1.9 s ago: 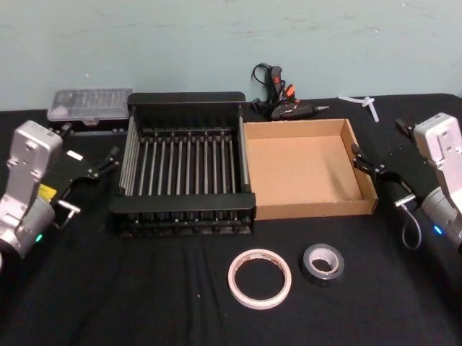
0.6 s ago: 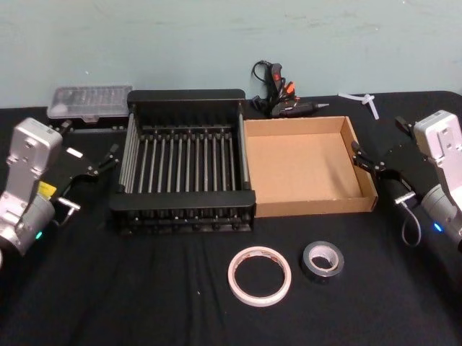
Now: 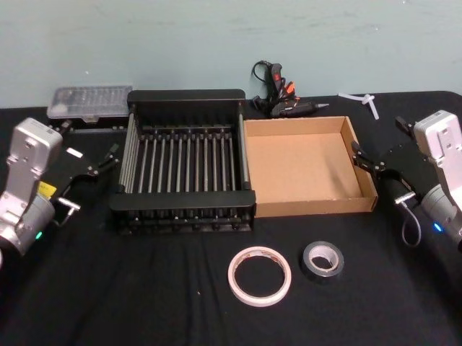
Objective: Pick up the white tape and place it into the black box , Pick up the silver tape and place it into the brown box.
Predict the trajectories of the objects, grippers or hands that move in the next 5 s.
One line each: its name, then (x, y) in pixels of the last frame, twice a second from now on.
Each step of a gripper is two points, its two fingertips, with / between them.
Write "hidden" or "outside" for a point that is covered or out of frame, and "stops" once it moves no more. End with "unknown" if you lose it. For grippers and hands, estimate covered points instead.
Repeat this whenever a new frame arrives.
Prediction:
robot's right gripper: (355, 139)/(396, 118) (355, 139)/(397, 118) (353, 137)/(396, 116) (353, 148)/(395, 127) (343, 173)/(384, 153) (323, 200)/(359, 177) (298, 219)/(330, 192) (274, 234)/(301, 201) (260, 251)/(284, 215) (256, 262)/(279, 225) (254, 266)/(275, 230)

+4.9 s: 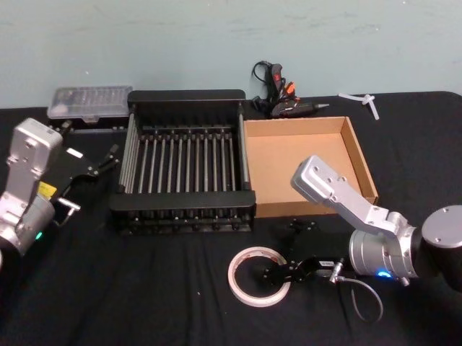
white tape roll: (260, 278) (260, 278) (260, 278) (260, 278) (260, 278) (260, 278) (260, 280) (259, 283) (257, 278) (255, 272) (252, 261)
robot's right gripper: (254, 265)/(276, 229) (254, 268)/(274, 232) (253, 270)/(273, 234) (252, 270)/(272, 234) (251, 270)/(272, 234) (251, 270)/(271, 234) (253, 264)/(268, 239) (260, 256)/(265, 247) (262, 254)/(264, 249) (256, 244)/(258, 239) (254, 229)/(257, 224)

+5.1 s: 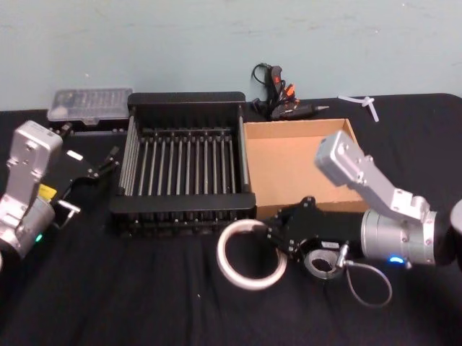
white tape roll: (252, 254) (248, 207) (237, 164) (224, 143) (211, 131) (204, 135) (201, 139) (203, 141) (206, 143) (209, 145) (209, 145)
robot's right gripper: (254, 221)/(257, 216) (252, 176)/(255, 171) (244, 136)/(248, 131) (233, 115)/(236, 111) (220, 103)/(223, 98) (211, 110)/(215, 106) (208, 114)/(211, 110) (205, 117)/(213, 105) (198, 125)/(219, 97) (196, 129)/(222, 93) (203, 122)/(231, 86)

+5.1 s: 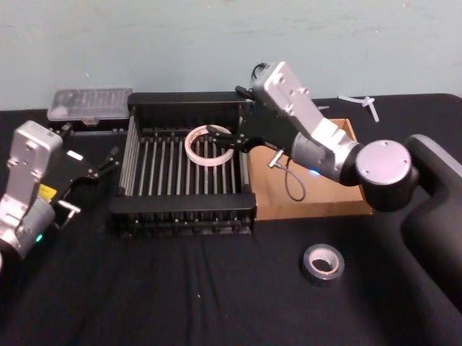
robot's right gripper: (209, 120)/(238, 86) (242, 127)/(274, 94) (266, 146)/(298, 116) (284, 172)/(317, 143) (299, 207)/(332, 177) (311, 241)/(342, 211) (318, 249)/(349, 220) (315, 249)/(345, 221) (315, 251)/(344, 223) (315, 252)/(344, 224) (318, 247)/(339, 228)

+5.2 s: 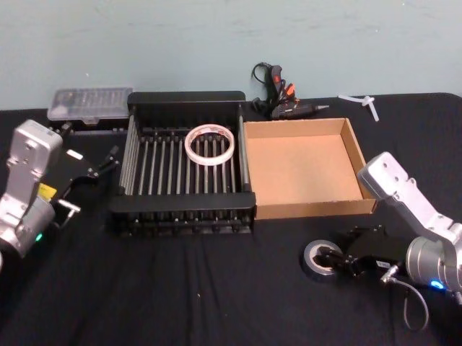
silver tape roll: (323, 261) (326, 259) (321, 254) (318, 218) (319, 176) (316, 144) (312, 137) (306, 143) (307, 149) (307, 154) (307, 154)
robot's right gripper: (321, 245)/(337, 230) (328, 240)/(333, 235) (324, 234)/(329, 229) (321, 196)/(326, 191) (324, 152)/(330, 147) (325, 120)/(331, 116) (316, 122)/(322, 118) (311, 128)/(317, 124) (307, 130)/(320, 120) (299, 135)/(328, 115) (297, 137)/(331, 113)

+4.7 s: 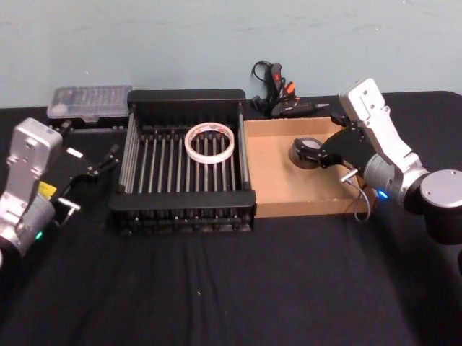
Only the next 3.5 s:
robot's right gripper: (297, 137)/(331, 114) (298, 135)/(333, 111) (316, 135)/(355, 111) (324, 146)/(363, 121) stops

